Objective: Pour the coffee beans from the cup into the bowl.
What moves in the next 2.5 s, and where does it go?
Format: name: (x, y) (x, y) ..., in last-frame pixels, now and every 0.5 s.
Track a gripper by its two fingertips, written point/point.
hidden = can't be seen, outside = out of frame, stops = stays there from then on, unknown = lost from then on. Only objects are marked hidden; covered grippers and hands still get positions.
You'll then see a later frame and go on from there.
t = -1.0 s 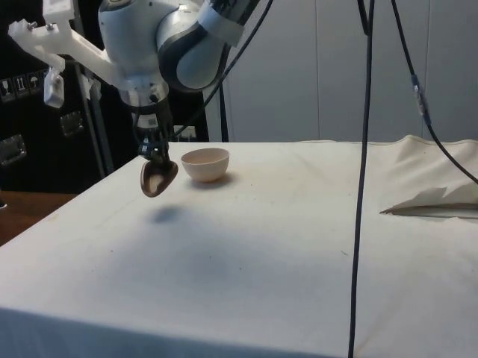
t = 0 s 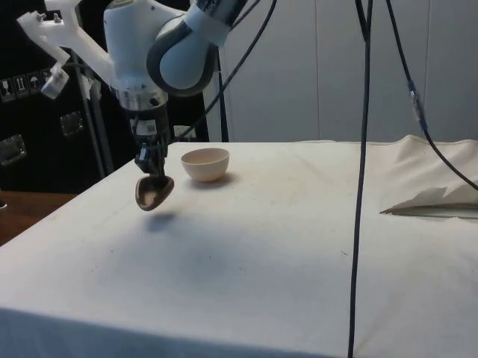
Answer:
small brown wooden cup: (154, 192) (156, 200) (157, 208) (159, 213) stops
robot gripper: (157, 182)/(159, 177) (159, 191)/(161, 187) (160, 201)/(163, 196) (161, 203)/(165, 196) (161, 195)/(170, 182) (161, 187)/(175, 169)

